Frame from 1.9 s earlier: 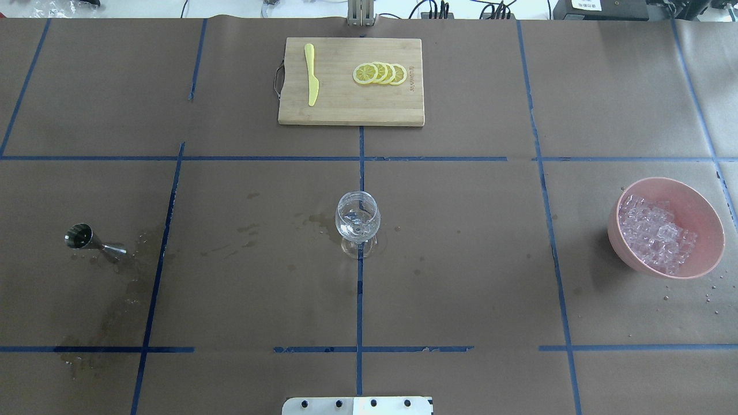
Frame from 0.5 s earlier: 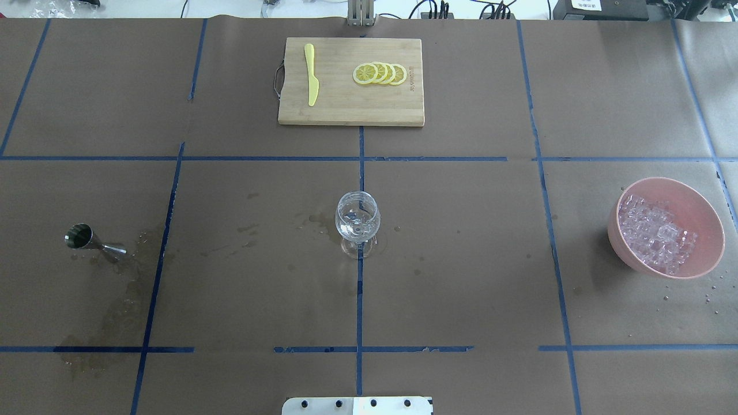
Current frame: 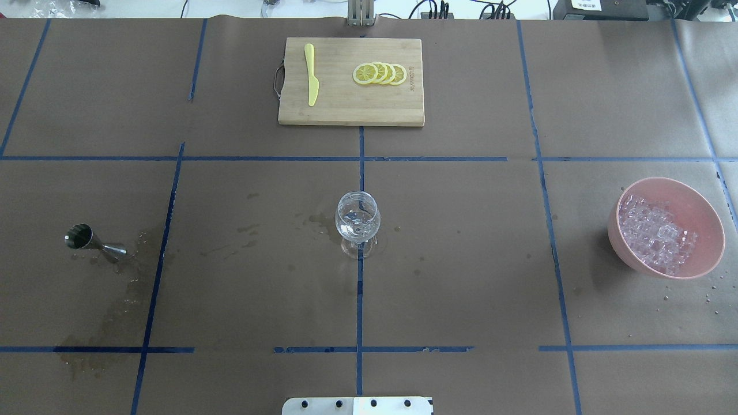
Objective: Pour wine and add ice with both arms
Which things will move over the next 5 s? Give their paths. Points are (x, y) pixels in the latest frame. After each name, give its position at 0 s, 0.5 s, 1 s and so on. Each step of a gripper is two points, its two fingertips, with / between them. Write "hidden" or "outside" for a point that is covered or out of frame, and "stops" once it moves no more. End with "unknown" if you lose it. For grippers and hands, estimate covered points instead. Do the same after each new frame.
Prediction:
robot's left gripper: outside outside/(26, 183) (10, 234)/(39, 254) (50, 267)/(81, 284) (69, 269)/(104, 278) (74, 262)/(111, 270) (73, 248)/(114, 255) (73, 236)/(116, 241) (81, 233)/(118, 237) (91, 232)/(116, 235) (98, 231)/(110, 232)

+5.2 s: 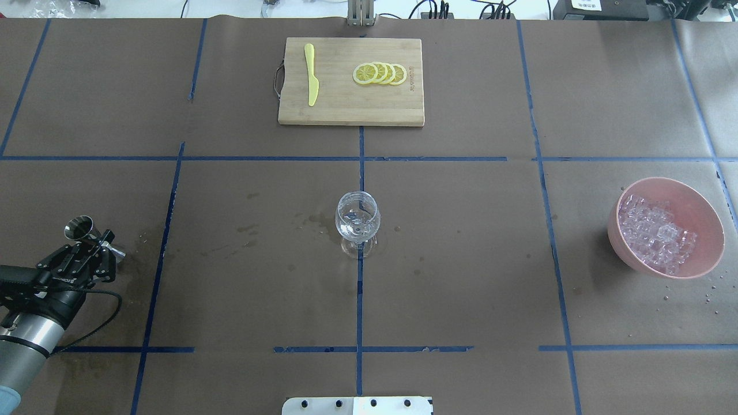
steel jigger: (92, 236) (115, 231) (143, 217) (189, 205) (234, 201) (271, 198) (303, 194) (322, 196) (329, 209) (331, 206) (326, 198)
robot's left gripper: (100, 229)/(112, 230) (129, 226)/(139, 227) (161, 205)/(171, 207) (201, 195)/(212, 199) (251, 199)/(262, 205) (284, 195)/(295, 202) (300, 191)/(310, 200) (309, 191)/(317, 201) (314, 203)/(320, 214) (319, 198)/(323, 210) (315, 189)/(316, 201)

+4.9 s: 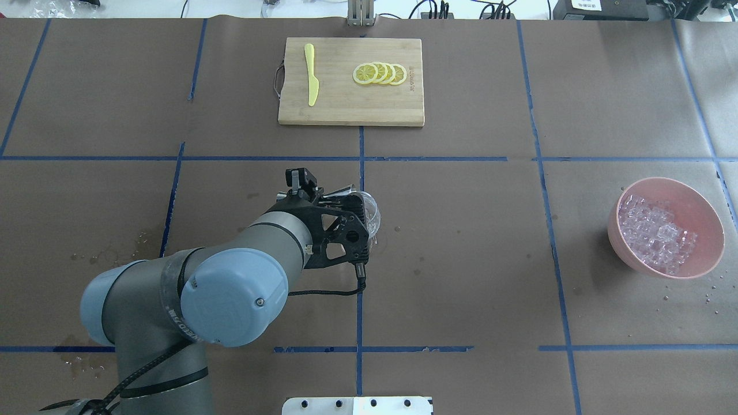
steel jigger: (326, 198) (323, 196) (319, 190) (308, 184) (278, 180) (202, 185) (134, 201) (110, 215) (87, 229) (70, 241) (72, 244)
robot's left gripper: (316, 190)/(317, 202) (316, 186)/(315, 199) (314, 182)/(313, 194) (295, 180)/(299, 192) (257, 183)/(266, 191) (196, 190)/(207, 195) (125, 205)/(136, 207) (95, 222)/(105, 223) (85, 230)/(95, 231) (81, 237)/(92, 237) (84, 238)/(94, 239)
robot's right gripper: outside outside outside outside (735, 171)/outside (732, 167)/outside stops

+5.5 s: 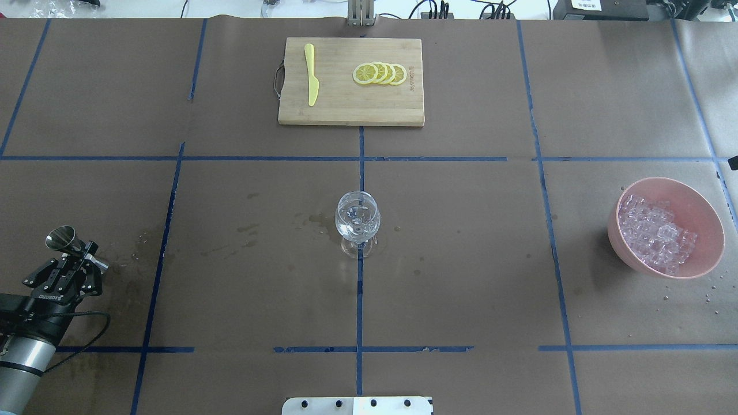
robot's left gripper: (86, 240)/(95, 241) (86, 243)/(99, 244) (84, 245)/(103, 247) (73, 254)/(115, 260) (68, 263)/(110, 273) (20, 274)/(60, 296) outside outside outside outside outside
robot's right gripper: (729, 166)/outside (728, 166)/outside (727, 165)/outside (727, 165)/outside (727, 164)/outside (720, 159)/outside (692, 160)/(727, 165) (652, 183)/(692, 187) (641, 205)/(683, 212) (643, 222)/(685, 233) (650, 235)/(683, 244)

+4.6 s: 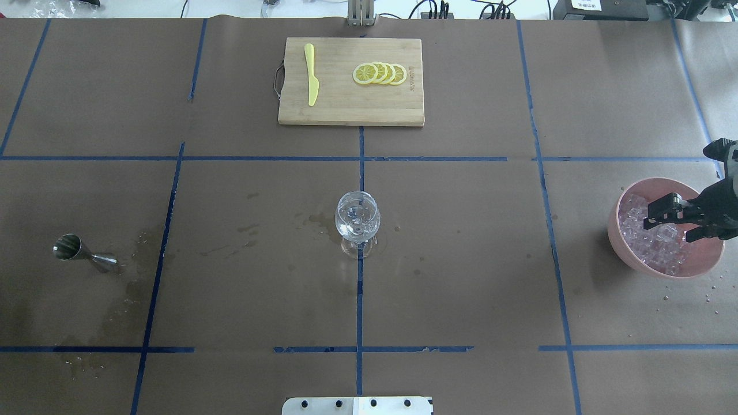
clear ice cube: (664, 237) (666, 241) (662, 229) (633, 194) (559, 159) (480, 161) (389, 188) (361, 202) (360, 208) (359, 214) (359, 216)
robot's right gripper: (644, 226)/(685, 238) (653, 236)/(678, 244) (652, 226)/(665, 230) (627, 185)/(639, 189) (542, 152)/(553, 159) (444, 159)/(456, 167) (380, 184)/(393, 193) (354, 195)/(368, 204) (347, 193)/(371, 208) (397, 168)/(441, 199) (508, 152)/(554, 173)

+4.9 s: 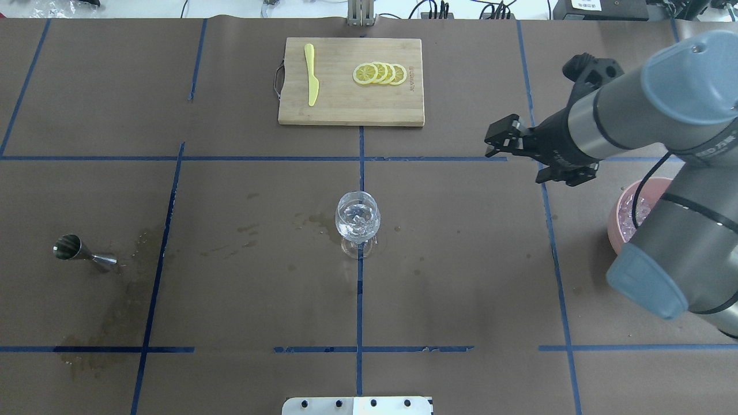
robot's right gripper: (487, 153)/(532, 177) (597, 142)/(645, 153) (715, 150)/outside outside outside outside outside outside outside outside outside

